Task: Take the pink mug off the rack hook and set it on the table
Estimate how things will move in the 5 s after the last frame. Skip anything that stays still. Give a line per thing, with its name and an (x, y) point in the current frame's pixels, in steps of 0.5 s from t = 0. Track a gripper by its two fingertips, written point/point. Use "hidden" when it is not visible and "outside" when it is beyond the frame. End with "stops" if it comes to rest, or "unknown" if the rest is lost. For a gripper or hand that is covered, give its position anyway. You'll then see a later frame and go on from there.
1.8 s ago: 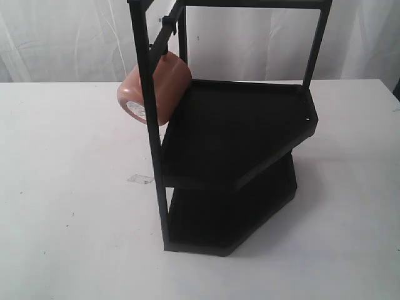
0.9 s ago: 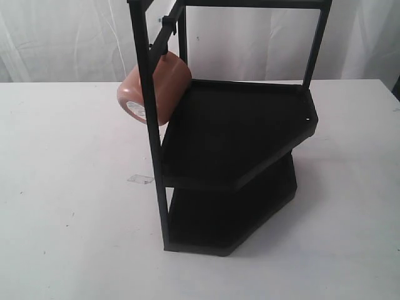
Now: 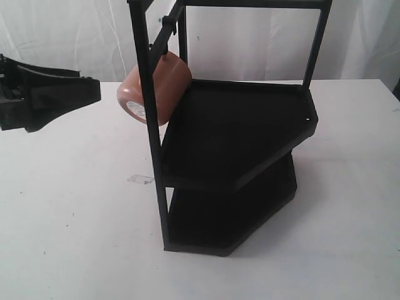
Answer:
pink mug: (154, 88) (154, 88) (154, 88) (154, 88) (157, 87) (158, 85) (156, 82) (137, 80) (118, 77) (92, 83) (64, 114)
robot's left gripper: (78, 82)/(101, 87) (98, 39)/(126, 50) (123, 55)/(149, 66) (140, 68)/(167, 87) (142, 52)/(171, 71) (156, 63)/(165, 68) (150, 57)/(159, 63) (144, 45)/(153, 51) (122, 43)/(132, 48) (86, 59)/(98, 65) (33, 79)/(45, 85)

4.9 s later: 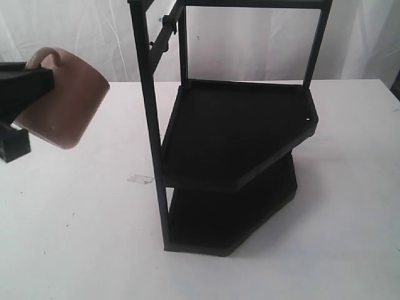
pink mug: (62, 99) (68, 176) (78, 240) (93, 260) (118, 233) (150, 206) (154, 220) (153, 224) (156, 218) (190, 213) (252, 218)
robot's left gripper: (34, 69)/(47, 74) outside/(4, 96) (44, 243)/(45, 263) (43, 237)/(43, 254) (100, 179)/(102, 192) (134, 161)/(137, 172) (138, 172)/(138, 185) (138, 178)/(138, 192) (138, 176)/(138, 191) (138, 157)/(140, 201) (115, 149)/(116, 204)
robot's right gripper: outside outside outside outside (357, 180)/(360, 178) (248, 204)/(269, 163) (207, 256)/(225, 183) (168, 263)/(184, 194) (166, 258)/(172, 230) (174, 239)/(176, 232) (231, 218)/(233, 212)

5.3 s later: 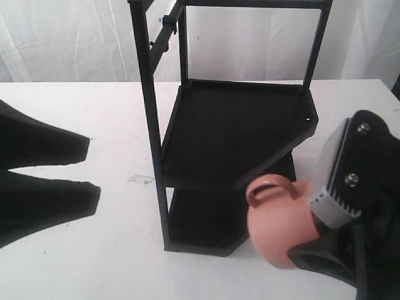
pink mug: (289, 221) (303, 241) (316, 260) (316, 266) (316, 273) (318, 279) stops
robot's left gripper: (86, 149)/(99, 195) (57, 148)/(84, 180) (46, 153)/(75, 185) (45, 154)/(75, 184) (45, 154)/(75, 184) (45, 158)/(74, 188) stops
robot's right gripper: (289, 254)/(291, 248) (321, 269)/(323, 264) (312, 283)/(314, 279) (313, 295)/(315, 290) outside/(308, 298) outside outside/(313, 293) outside/(317, 271) (329, 241)/(346, 212) outside outside

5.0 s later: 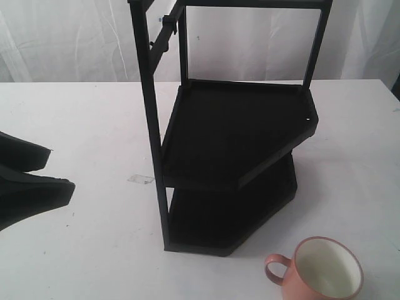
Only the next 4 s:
robot's left gripper: (44, 160)/(73, 191) (44, 160)/(73, 191) (44, 160)/(73, 191) (44, 160)/(73, 191) (40, 160)/(69, 192) outside/(18, 232) outside/(9, 266) outside/(12, 280) outside/(12, 280)
robot's right gripper: outside (384, 188)/(384, 188) (373, 240)/(373, 239) (372, 250)/(373, 250) (372, 250)/(372, 250) (372, 250)/(372, 250) (372, 250)/(372, 250) (372, 250)/(372, 250) outside

